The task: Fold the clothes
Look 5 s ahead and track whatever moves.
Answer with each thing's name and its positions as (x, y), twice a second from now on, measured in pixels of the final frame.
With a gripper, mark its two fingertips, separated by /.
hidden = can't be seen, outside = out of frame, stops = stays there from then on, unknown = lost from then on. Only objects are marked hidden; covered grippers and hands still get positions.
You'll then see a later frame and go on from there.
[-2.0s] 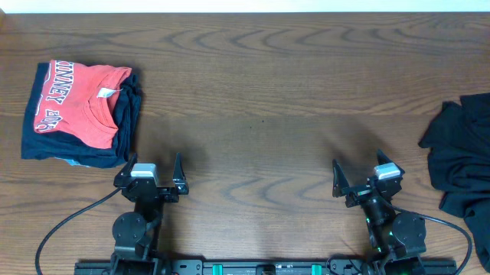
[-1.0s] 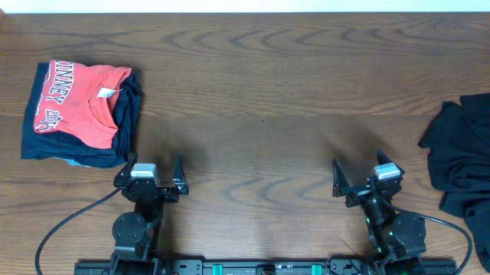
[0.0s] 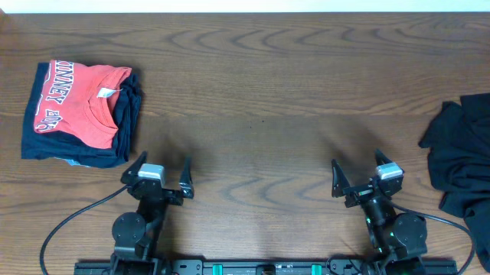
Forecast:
black t-shirt: (469, 160) (469, 160) (469, 160) (469, 160) (468, 160) (465, 155) (422, 138) (362, 135) (360, 137) (358, 138) (346, 139)
robot's left gripper: (144, 156)/(186, 161) (149, 152)/(192, 164) (154, 139)/(196, 145) (164, 149)/(204, 152) (164, 149)/(204, 152) (164, 149)/(204, 152) (151, 130)/(194, 135) (142, 117)/(190, 123) (225, 108)/(258, 122) (237, 115)/(266, 128) (219, 129)/(220, 130)
robot's right gripper: (335, 160)/(374, 150) (342, 159)/(383, 153) (340, 121)/(380, 121) (405, 118)/(432, 135) (413, 130)/(439, 146) (421, 132)/(421, 132) (323, 112)/(323, 112) (302, 107)/(324, 107) (382, 119)/(407, 130) (377, 122)/(408, 137) (380, 125)/(406, 137)

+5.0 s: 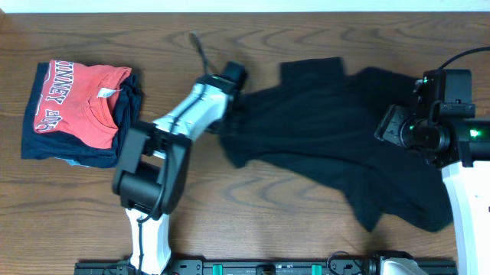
black t-shirt: (346, 139) (275, 135) (275, 135) (276, 135) (283, 133) (292, 132) (301, 130) (327, 131) (336, 132) (324, 129) (299, 124)
robot's left gripper: (219, 129)/(220, 130) (148, 121)/(159, 119) (168, 121)/(182, 119) (173, 123)/(188, 121) (178, 123)/(192, 121) (204, 118)/(220, 120) (220, 111)/(237, 117) (221, 109)/(240, 115) (246, 93)/(263, 102) (246, 106)/(247, 107) (180, 103)/(181, 103)
robot's right gripper: (380, 125)/(406, 137) (381, 130)/(404, 143) (363, 169)/(386, 179) (375, 186)/(375, 186) (423, 143)/(435, 152) (419, 154)/(432, 167) (427, 171)/(427, 171) (480, 153)/(483, 160) (469, 124)/(476, 139) (425, 122)/(442, 137) (405, 147)/(423, 162)

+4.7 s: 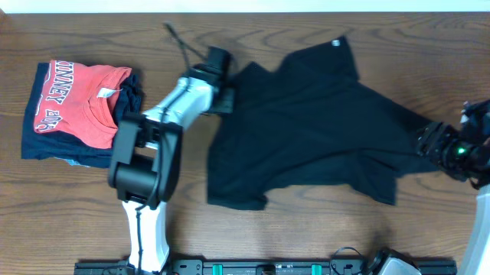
black t-shirt: (310, 126) (290, 123) (276, 121) (279, 122) (282, 125) (289, 130) (289, 130) (278, 140) (271, 145) (270, 146) (285, 142)
robot's left gripper: (214, 103)/(215, 103) (184, 103)/(194, 102) (192, 105)/(211, 105) (193, 114)/(213, 114) (192, 115)/(213, 115) (189, 121)/(213, 122) (207, 162)/(211, 162) (191, 192)/(192, 192) (166, 204)/(174, 201) (185, 192)/(195, 189) (184, 163)/(198, 161)
robot's right gripper: (411, 136)/(431, 151) (398, 148)/(414, 163) (359, 167)/(375, 180) (341, 168)/(353, 176) (362, 190)/(362, 190) (388, 174)/(422, 196) (383, 143)/(409, 159) (394, 132)/(413, 146) (390, 115)/(415, 133) (392, 122)/(409, 134) (423, 70)/(431, 76)

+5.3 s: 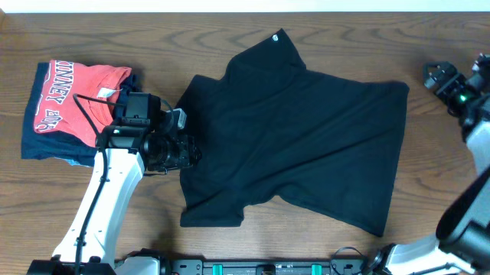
black t-shirt: (294, 138) (294, 138) (294, 138) (294, 138) (298, 138) (305, 137) (312, 136) (315, 135) stops
robot's left gripper: (183, 157)/(201, 155) (182, 151)/(200, 151) (180, 153)/(199, 153) (180, 153)/(199, 153) (180, 153)/(199, 153) (179, 153)/(201, 153) (204, 167)/(225, 171) (207, 169)/(228, 173) (206, 167)/(227, 171) (203, 175)/(225, 180) (202, 194)/(230, 195)
robot's right gripper: (427, 67)/(447, 87) (406, 143)/(429, 170) (384, 191)/(400, 212) (386, 187)/(394, 197) (406, 178)/(406, 178) (436, 170)/(449, 196) (416, 195)/(425, 213) (421, 205)/(424, 210) (423, 217)/(423, 217) (430, 212)/(439, 229) (423, 182)/(437, 210)

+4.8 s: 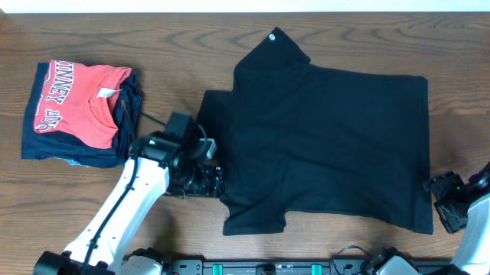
black t-shirt: (316, 138) (316, 138) (308, 152) (303, 157) (302, 157) (301, 157) (300, 157) (303, 157) (308, 158) stops
robot's left gripper: (199, 189)/(226, 192) (213, 191)/(235, 188) (221, 209)/(222, 209) (203, 215)/(214, 213) (205, 136)/(209, 136) (188, 127)/(190, 127) (171, 121)/(173, 121) (172, 124)/(174, 124) (192, 117)/(198, 116) (199, 119)/(201, 119) (178, 119)/(183, 118)
robot's right gripper: (427, 188)/(442, 216) (421, 180)/(436, 207) (421, 180)/(436, 206) (418, 161)/(431, 179) (389, 134)/(399, 139) (386, 136)/(395, 140) (388, 133)/(399, 139) (401, 146)/(401, 146) (416, 137)/(424, 146) (413, 132)/(421, 140) (411, 138)/(423, 149)

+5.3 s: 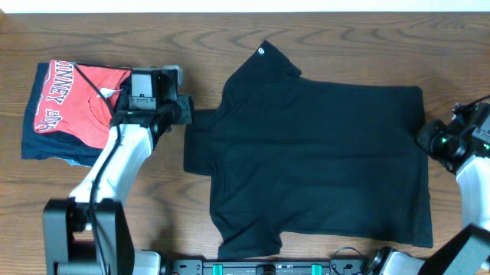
black t-shirt: (309, 157) (309, 157) (303, 144) (294, 133) (292, 132) stops
robot's left gripper: (185, 100)/(193, 100) (217, 110)/(222, 112) (213, 98)/(219, 99) (188, 85)/(194, 83) (169, 107)/(188, 106) (188, 199)/(206, 196) (206, 228)/(225, 223) (225, 228)/(227, 227) (234, 224)/(235, 224) (229, 219)/(230, 219) (218, 215)/(219, 215)
robot's right gripper: (419, 132)/(422, 135) (409, 129)/(413, 133) (400, 115)/(403, 118) (383, 93)/(390, 102) (398, 93)/(414, 106) (391, 150)/(408, 165) (380, 168)/(395, 183) (381, 167)/(397, 182) (406, 190)/(418, 209) (404, 205)/(410, 213) (413, 206)/(413, 206)

